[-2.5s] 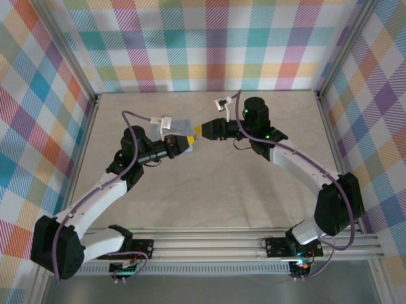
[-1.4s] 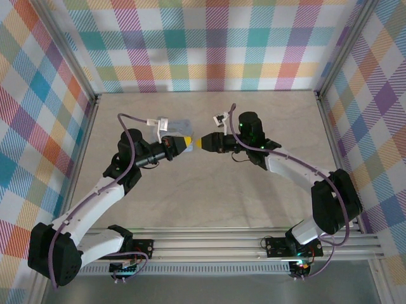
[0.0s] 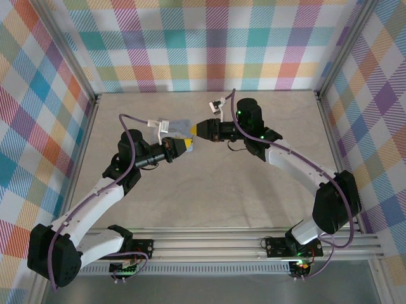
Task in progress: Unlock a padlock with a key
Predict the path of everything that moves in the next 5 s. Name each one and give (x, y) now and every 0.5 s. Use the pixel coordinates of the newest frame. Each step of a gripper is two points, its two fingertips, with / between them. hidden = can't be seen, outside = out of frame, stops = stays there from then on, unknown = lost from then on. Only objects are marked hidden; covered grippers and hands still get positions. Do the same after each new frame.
robot's right gripper: (191, 130)/(193, 131) (189, 135)/(193, 135) (191, 136)/(191, 136) (191, 137)/(191, 137) (192, 136)/(192, 136) (192, 134)/(192, 134) (195, 131)/(200, 132) (192, 136)/(194, 136) (189, 137)/(193, 138) (191, 144)/(195, 145) (196, 151)/(201, 153)

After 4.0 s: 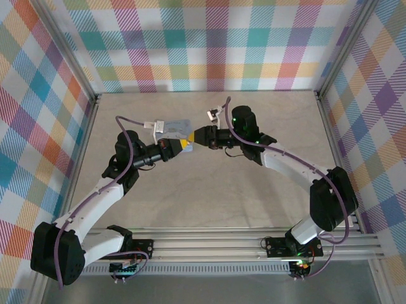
robot's right gripper: (189, 137)/(193, 138) (191, 144)/(195, 146) (196, 150)/(201, 152) (190, 134)/(193, 136) (188, 135)/(188, 135) (190, 139)/(190, 139) (189, 137)/(189, 137) (189, 139)/(189, 139) stops

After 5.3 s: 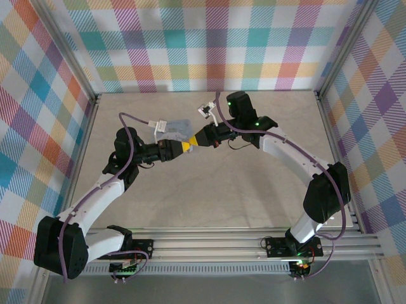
light blue tin box: (172, 137) (172, 137) (172, 137) (173, 137) (194, 146) (199, 150) (199, 150) (199, 149) stops
small blue padlock: hidden hidden hidden (173, 152) (194, 161) (199, 166) hidden hidden hidden hidden hidden
small silver keys: (191, 148) (190, 146) hidden hidden hidden hidden (173, 183) (174, 182) (175, 181) (177, 180) (180, 176)
robot's left gripper: (189, 145)/(190, 146) (186, 145)/(186, 145) (142, 139)/(142, 139) (149, 139)/(149, 139) (172, 143)/(172, 143) (171, 146)/(171, 146) (170, 176)/(170, 176) (173, 181)/(173, 181) (173, 180)/(174, 180) (174, 182)/(174, 182) (178, 179)/(178, 179)
robot's right gripper: (190, 141)/(190, 141) (189, 137)/(193, 134) (191, 126)/(200, 126) (187, 131)/(195, 132) (205, 145)/(214, 146) (222, 145)/(233, 146) (192, 179)/(203, 177) (192, 166)/(202, 166) (195, 163)/(203, 162) (198, 160)/(201, 160) (199, 160)/(202, 160)

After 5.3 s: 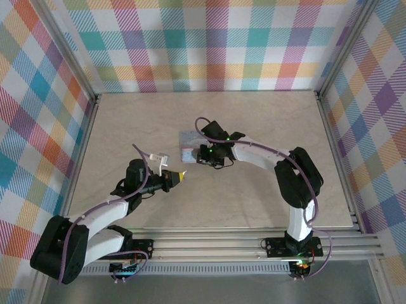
small blue padlock: hidden (203, 160) (202, 159) (202, 158) (202, 158) (203, 157) (204, 156) (204, 157) (201, 163) (200, 169) (198, 171)
small silver keys: (185, 172) (192, 165) (195, 160) (197, 160) (198, 160) (199, 159) (201, 157) (200, 159) (198, 165) (197, 170) (197, 173)
robot's left gripper: (183, 174)/(183, 174) (192, 167)/(192, 167) (194, 163)/(194, 163) (197, 163)/(197, 163) (197, 162)/(197, 162) (199, 162)/(199, 162) (201, 158)/(201, 158) (203, 157)/(203, 157) (198, 165)/(198, 165) (198, 171)/(198, 171) (197, 174)/(197, 174)
robot's right gripper: (200, 160)/(203, 161) (200, 158)/(203, 159) (200, 157)/(202, 158) (199, 156)/(202, 158) (199, 155)/(202, 157) (199, 155)/(202, 157) (200, 153)/(202, 155) (201, 152)/(203, 154) (196, 159)/(199, 161) (193, 165)/(200, 169) (194, 166)/(202, 171)

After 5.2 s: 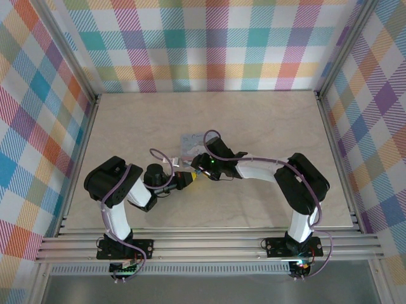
small blue padlock: (198, 172) (197, 173) (196, 175) (197, 175) (197, 176) (198, 176) (198, 177) (200, 177) (202, 178) (208, 175) hidden
small silver keys: (197, 174) (194, 175) (193, 176) (194, 177) (195, 177) (196, 178) (197, 180) (198, 180) (201, 180) (206, 178) (210, 175)
robot's left gripper: (197, 175)/(197, 175) (194, 173)/(194, 173) (193, 178)/(193, 178) (194, 179)/(194, 179) (193, 178)/(193, 178) (193, 180)/(194, 180) (196, 182)/(196, 182) (198, 181)/(198, 181) (199, 181)/(200, 182) (193, 171)/(199, 176) (188, 172)/(194, 177)
robot's right gripper: (193, 165)/(202, 170) (191, 165)/(200, 170) (193, 167)/(203, 173) (195, 172)/(203, 177) (194, 172)/(199, 175) (195, 174)/(198, 176) (197, 175)/(198, 175) (197, 174)/(203, 178) (201, 176)/(201, 176) (213, 173)/(213, 173) (213, 171)/(213, 171)

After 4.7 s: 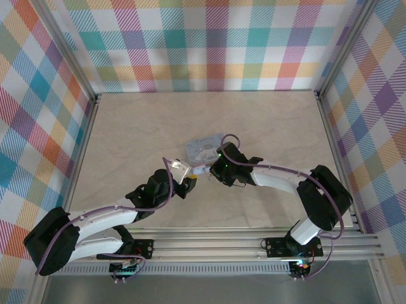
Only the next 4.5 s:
small silver keys: (209, 177) (211, 174) (213, 172) (214, 170) (215, 164) hidden hidden hidden hidden hidden
robot's left gripper: (190, 171)/(196, 176) (187, 171)/(193, 176) (179, 170)/(189, 177) (173, 168)/(186, 175) (169, 169)/(183, 175) (143, 164)/(167, 168) (136, 168)/(161, 168) (158, 158)/(180, 162) (178, 140)/(199, 145) (182, 138)/(202, 144)
robot's right gripper: (214, 171)/(214, 171) (214, 168)/(214, 168) (218, 166)/(218, 166) (220, 163)/(221, 163) (224, 156)/(224, 156) (204, 147)/(204, 147) (188, 135)/(188, 135) (214, 119)/(214, 119) (252, 114)/(252, 114) (266, 110)/(266, 110)

